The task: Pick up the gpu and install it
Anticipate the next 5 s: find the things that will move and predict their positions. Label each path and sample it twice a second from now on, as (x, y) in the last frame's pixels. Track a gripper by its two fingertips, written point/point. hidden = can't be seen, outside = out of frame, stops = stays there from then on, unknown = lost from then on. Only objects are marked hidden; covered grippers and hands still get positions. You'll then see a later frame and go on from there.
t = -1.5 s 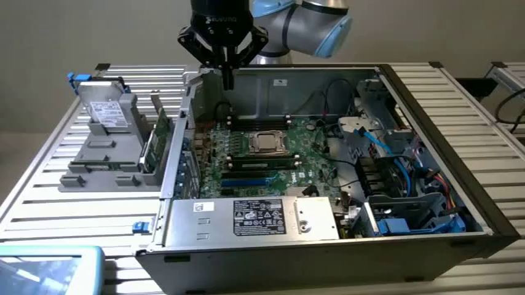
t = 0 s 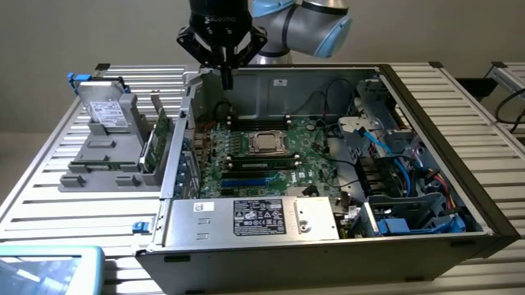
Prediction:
gripper: (228, 85)/(227, 85) (223, 85)/(222, 85) (216, 85)/(215, 85) (203, 86)/(202, 86) (190, 88)/(189, 88) (177, 90)/(176, 90) (164, 92)/(163, 92) (151, 92)/(150, 92) (139, 92)/(138, 92) (131, 92)/(130, 92) (124, 92)/(123, 92)

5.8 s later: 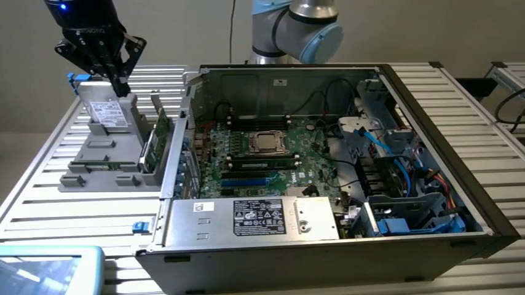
gripper: (123, 92)/(122, 92) (123, 92)/(122, 92) (129, 92)/(117, 92) (133, 92)/(113, 92) (133, 95)/(114, 95) (135, 99)/(116, 99) (137, 100)/(118, 100) (138, 102)/(120, 102) (140, 106)/(121, 106) (141, 109)/(123, 110) (143, 113)/(125, 113)

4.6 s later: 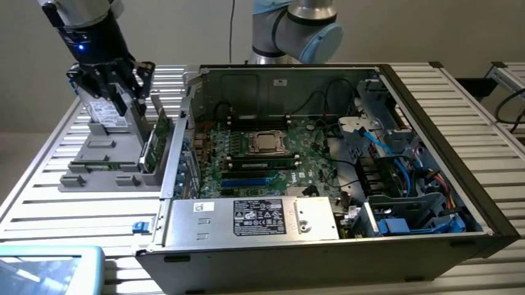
gripper: (142, 110)/(123, 110) (143, 114)/(125, 114) (145, 117)/(126, 117) (148, 120)/(126, 120) (149, 123)/(128, 123) (150, 124)/(129, 124) (151, 127)/(130, 128) (151, 131)/(130, 131) (153, 134)/(132, 135) (156, 137)/(136, 137) (158, 139)/(138, 140)

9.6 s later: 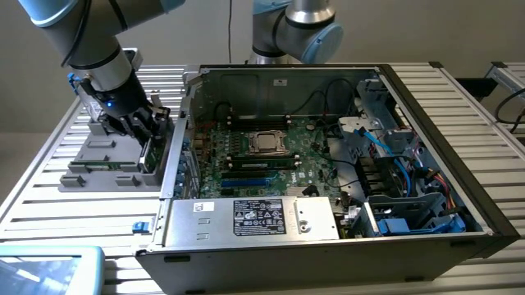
green graphics card: (156, 141) (155, 139) (154, 138) (153, 136) (149, 128) (146, 120) (143, 113) (140, 105) (140, 95) (140, 85) (140, 75)
gripper: (160, 143)/(144, 143) (156, 143)/(148, 143) (156, 143)/(148, 143) (154, 137)/(146, 137) (151, 129)/(142, 129) (148, 121)/(139, 121) (145, 112)/(135, 112) (141, 102)/(132, 102) (138, 92)/(128, 92) (135, 81)/(124, 82) (137, 70)/(126, 71)

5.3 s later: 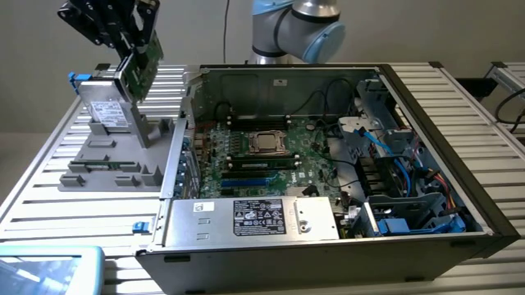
green graphics card: (139, 70) (146, 66) (153, 62) (165, 67) (177, 71) (189, 76) (200, 81) (212, 86) (224, 91) (238, 95) (247, 98)
gripper: (142, 64)/(131, 64) (149, 55)/(137, 55) (157, 55)/(145, 55) (167, 57)/(155, 56) (181, 59)/(169, 58) (195, 62)/(182, 62) (206, 68)/(194, 67) (218, 74)/(205, 73) (230, 79)/(218, 79) (244, 85)/(231, 85) (259, 89)/(246, 89)

